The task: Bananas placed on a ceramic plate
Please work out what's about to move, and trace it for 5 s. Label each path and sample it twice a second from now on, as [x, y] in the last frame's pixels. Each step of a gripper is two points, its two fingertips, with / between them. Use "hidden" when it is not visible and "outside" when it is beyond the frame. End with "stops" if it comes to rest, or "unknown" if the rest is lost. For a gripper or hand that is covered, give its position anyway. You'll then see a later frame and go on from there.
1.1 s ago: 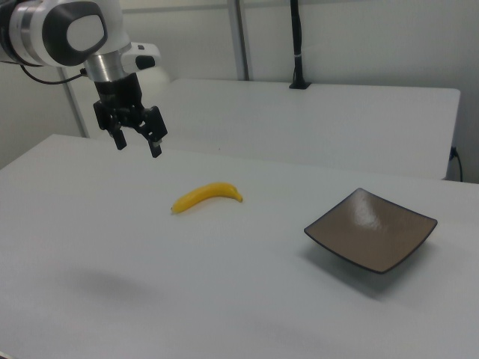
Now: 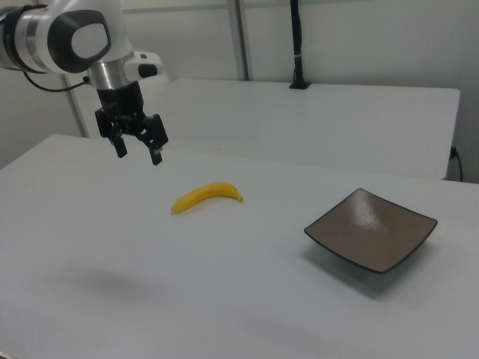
yellow banana: [207, 194] [207, 194] [207, 194] [207, 194] [207, 194] [207, 194] [207, 194] [207, 193] [206, 192] [207, 186] [212, 169]
gripper: [158, 163]/[126, 156] [160, 172]/[129, 166] [165, 167]/[141, 156] [177, 172]/[162, 153] [185, 176]/[174, 156] [190, 180]/[180, 158] [191, 191]/[181, 169] [193, 197]/[182, 175] [206, 202]/[198, 185] [205, 195]/[202, 188] [210, 173]/[205, 167]

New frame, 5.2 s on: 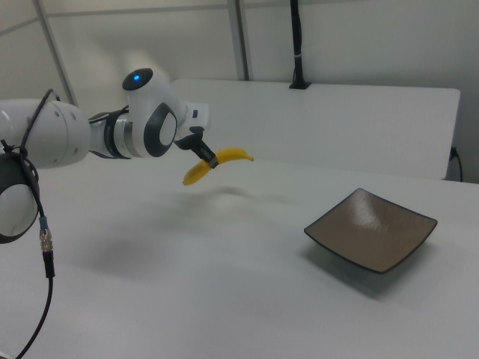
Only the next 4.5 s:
yellow banana: [215, 161] [241, 167] [267, 174] [297, 186] [336, 209] [366, 228] [362, 228] [365, 231] [369, 234] [371, 236]
gripper: [216, 166]/[210, 161] [232, 172]/[225, 168] [256, 179]/[248, 176] [293, 189]/[283, 187] [332, 200]/[322, 197] [358, 202]/[333, 194] [343, 203]/[315, 191] [271, 190]/[242, 181] [190, 172]/[160, 166] [171, 179]/[140, 172]

